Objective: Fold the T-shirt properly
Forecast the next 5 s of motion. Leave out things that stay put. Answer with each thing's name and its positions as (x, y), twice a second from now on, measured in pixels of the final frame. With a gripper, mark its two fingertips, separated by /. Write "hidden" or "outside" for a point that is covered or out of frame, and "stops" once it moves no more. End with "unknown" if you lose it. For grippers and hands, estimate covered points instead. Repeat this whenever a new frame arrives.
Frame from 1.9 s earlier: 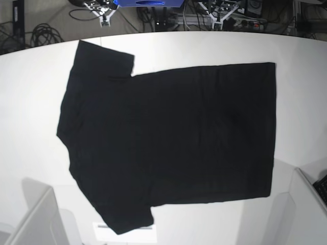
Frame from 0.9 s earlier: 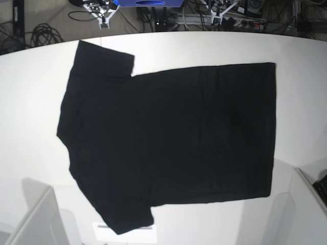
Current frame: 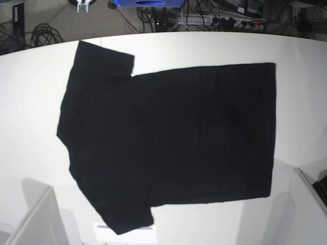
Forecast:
black T-shirt: (163, 136) (163, 136) (163, 136) (163, 136) (163, 136) (163, 136) (163, 136) (163, 136) (163, 136) (162, 127) (161, 123)
robot's left gripper: outside outside (236, 13)/(236, 13) (275, 36)/(275, 36) (289, 43)/(265, 45) (289, 56)/(270, 61) (286, 62)/(270, 69) (277, 69)/(262, 78) (268, 74)/(267, 75) (268, 65)/(268, 66) (272, 67)/(271, 67)
robot's right gripper: (89, 3)/(89, 3) (67, 12)/(67, 12) (41, 44)/(41, 44) (73, 78)/(59, 73) (63, 85)/(51, 79) (75, 81)/(63, 75) (78, 78)/(74, 76) (77, 77)/(76, 77) (77, 77)/(76, 77) (72, 68)/(71, 68) (70, 71)/(69, 71)

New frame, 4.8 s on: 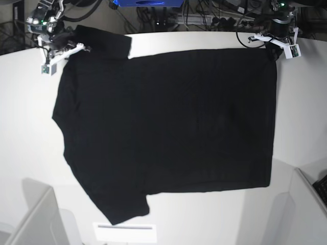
black T-shirt: (161, 122) (161, 124) (162, 132) (163, 141) (163, 147) (163, 149) stops
robot's left gripper: (271, 61)/(271, 61) (275, 76)/(274, 76) (274, 90)/(273, 90) (273, 105)/(273, 105) (275, 109)/(275, 109) (279, 115)/(278, 115) (276, 121)/(275, 121) (275, 123)/(275, 123) (286, 122)/(268, 130) (304, 96)/(278, 106) (304, 74)/(280, 84)
robot's right gripper: (70, 62)/(70, 62) (69, 80)/(68, 80) (66, 105)/(65, 105) (71, 122)/(71, 121) (79, 139)/(79, 139) (80, 144)/(79, 143) (82, 147)/(82, 146) (81, 146)/(81, 146) (81, 151)/(68, 147) (48, 124)/(37, 115) (58, 115)/(51, 105)

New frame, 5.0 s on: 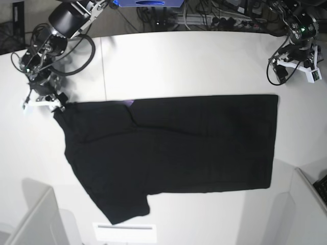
black T-shirt: (163, 150) (163, 150) (163, 149) (163, 148) (163, 148) (164, 126) (158, 102) (158, 93) stops
robot's left gripper: (304, 74)/(280, 84) (302, 75)/(279, 85) (292, 88)/(272, 100) (281, 105)/(261, 115) (269, 108)/(268, 109) (276, 82)/(275, 82) (276, 63)/(275, 63) (275, 54)/(273, 54) (290, 58)/(266, 61) (311, 83)/(287, 89) (301, 89)/(301, 89)
robot's right gripper: (58, 115)/(51, 105) (61, 120)/(55, 110) (62, 120)/(55, 110) (62, 121)/(55, 110) (58, 114)/(58, 113) (47, 93)/(47, 92) (40, 69)/(40, 68) (41, 63)/(40, 62) (34, 76)/(27, 68) (56, 122)/(46, 116) (82, 155)/(70, 150)

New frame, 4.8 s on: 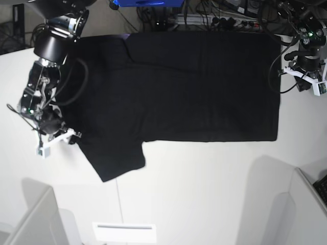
robot's left gripper: (303, 90)/(300, 91) (303, 89)/(303, 89) (303, 88)/(303, 88) (306, 89)/(298, 91) (304, 106)/(287, 110) (287, 138)/(271, 143) (280, 142)/(265, 147) (273, 143)/(272, 143) (273, 138)/(273, 138) stops
robot's right gripper: (72, 145)/(62, 140) (90, 161)/(76, 158) (95, 165)/(82, 164) (94, 164)/(87, 163) (91, 163)/(91, 163) (92, 163)/(91, 163) (92, 163)/(91, 163) (91, 163)/(91, 163) (90, 159)/(90, 159) (84, 162)/(83, 162) (73, 160)/(73, 160)

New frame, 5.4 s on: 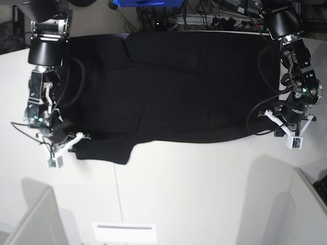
black T-shirt: (157, 89) (157, 85) (157, 78) (157, 72) (157, 69) (158, 67) stops
robot's left gripper: (275, 135)/(274, 135) (283, 126)/(282, 125) (283, 117)/(283, 117) (282, 110)/(281, 109) (281, 105)/(281, 104) (280, 95)/(280, 95) (279, 88)/(278, 88) (278, 85)/(277, 84) (282, 81)/(272, 78) (288, 93)/(273, 90) (266, 76)/(266, 76)
robot's right gripper: (75, 153)/(74, 153) (68, 147)/(68, 147) (58, 140)/(58, 140) (45, 124)/(44, 124) (41, 108)/(41, 108) (47, 89)/(46, 89) (46, 78)/(46, 78) (48, 74)/(47, 74) (49, 73)/(38, 68) (40, 81)/(35, 78) (60, 82)/(60, 82)

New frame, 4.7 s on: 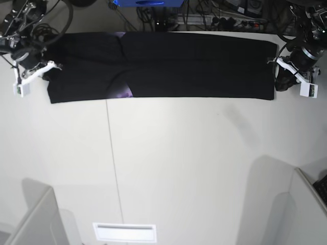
black T-shirt: (159, 66) (160, 66) (159, 89) (158, 95) stops
robot's left gripper: (277, 90)/(276, 90) (262, 75)/(262, 75) (257, 91)/(257, 91) (270, 117)/(269, 117) (278, 103)/(278, 103) (282, 95)/(281, 95) (281, 95)/(281, 95) (281, 94)/(281, 94) (281, 95)/(281, 95) (281, 95)/(281, 95) (287, 95)/(276, 95)
robot's right gripper: (51, 83)/(51, 83) (69, 75)/(69, 75) (68, 100)/(68, 100) (60, 114)/(60, 114) (57, 116)/(57, 116) (61, 108)/(61, 108) stops

